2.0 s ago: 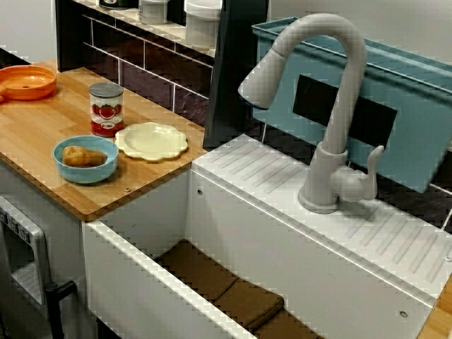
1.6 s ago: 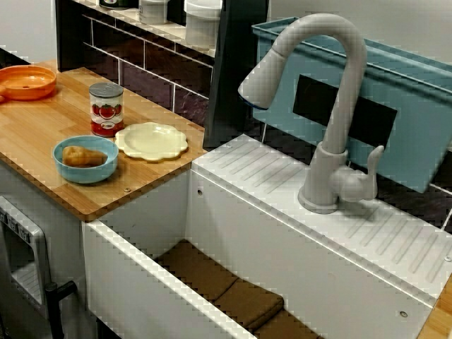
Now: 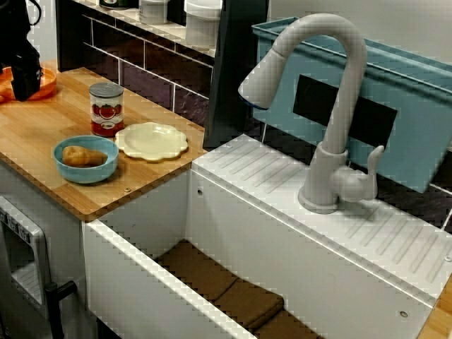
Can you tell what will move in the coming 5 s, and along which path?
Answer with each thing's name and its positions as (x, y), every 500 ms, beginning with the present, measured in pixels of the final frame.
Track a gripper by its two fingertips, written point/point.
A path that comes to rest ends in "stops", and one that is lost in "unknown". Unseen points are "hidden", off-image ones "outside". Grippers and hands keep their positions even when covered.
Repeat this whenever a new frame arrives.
black robot gripper: (0, 85)/(22, 100) (5, 95)/(36, 112) (9, 98)/(42, 115) (11, 98)/(43, 115) (11, 103)/(43, 118) (11, 108)/(43, 122) (17, 119)/(48, 133) (16, 124)/(46, 139) (21, 128)/(39, 137) (34, 132)/(41, 135) (47, 138)/(53, 139)

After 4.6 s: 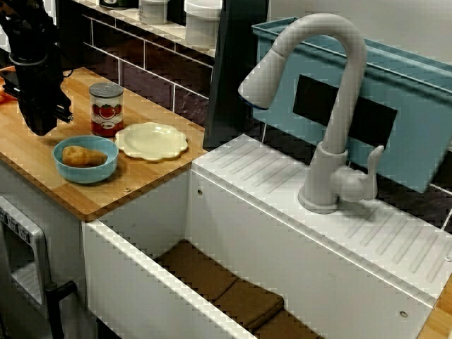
black robot gripper: (37, 133)/(42, 135) (50, 139)/(56, 141) (70, 139)/(77, 140) (89, 127)/(95, 128) (61, 118)/(67, 120) (52, 134)/(58, 135) (47, 142)/(53, 143) (49, 137)/(55, 139) (51, 133)/(56, 134) (46, 130)/(52, 132) (46, 139)/(52, 140)

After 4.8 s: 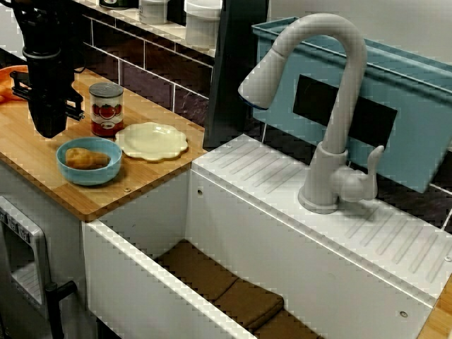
blue bowl: (89, 161) (93, 163) (114, 171) (138, 191) (163, 221) (183, 244) stops
toy chicken wing: (87, 159) (91, 161) (113, 168) (142, 197) (175, 240) (201, 275) stops
black robot gripper: (46, 136)/(52, 137) (51, 146)/(56, 147) (71, 165)/(77, 167) (82, 166)/(88, 168) (87, 156)/(93, 158) (79, 134)/(91, 138) (63, 104)/(90, 113) (66, 101)/(93, 109) (70, 102)/(96, 108) (71, 103)/(97, 108) (62, 102)/(88, 107)

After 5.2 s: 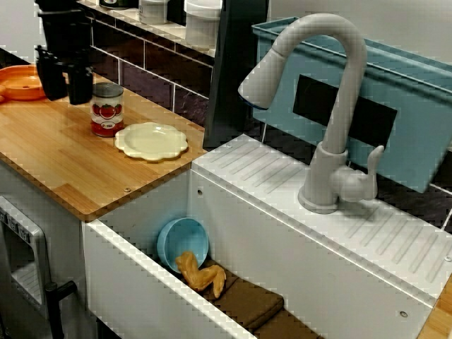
tomato can: (107, 109) (109, 109) (111, 109) (113, 108) (114, 107) (114, 107) (114, 108) (115, 138) (114, 145) (113, 148) (112, 149)
pale yellow scalloped plate: (151, 141) (151, 141) (152, 141) (152, 142) (153, 142) (153, 142) (153, 142) (172, 153) stops
black robot gripper: (54, 100)/(78, 105) (47, 105)/(77, 111) (41, 110)/(75, 118) (44, 100)/(78, 108) (53, 96)/(87, 103) (61, 94)/(95, 100) (64, 103)/(98, 108) (72, 132)/(120, 132) (70, 133)/(114, 131) (62, 131)/(104, 129) (59, 126)/(97, 128)

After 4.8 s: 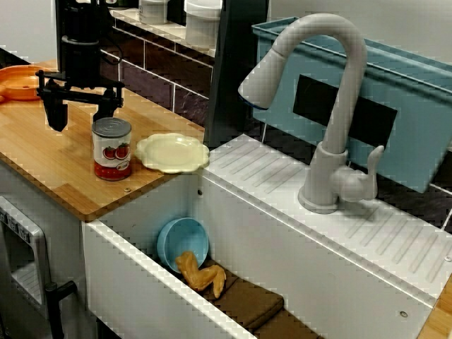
tomato can: (112, 149) (112, 149) (112, 149) (112, 149) (112, 149) (117, 153) (153, 219) (245, 302) (345, 338) stops
black robot gripper: (59, 131)/(100, 128) (58, 117)/(92, 125) (55, 99)/(74, 108) (64, 111)/(80, 121) (71, 119)/(84, 130) (78, 128)/(91, 141) (91, 151)/(106, 169) (93, 149)/(113, 167) (85, 121)/(108, 133) (87, 122)/(114, 134) (89, 122)/(120, 134)

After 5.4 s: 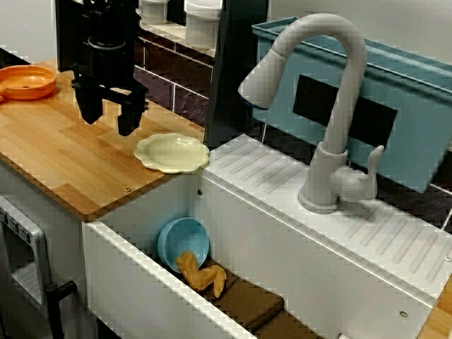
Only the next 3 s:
black robot gripper: (90, 123)/(124, 135) (100, 125)/(135, 137) (112, 131)/(146, 143) (119, 133)/(154, 144) (118, 134)/(153, 146) (117, 137)/(151, 149) (116, 139)/(151, 151)

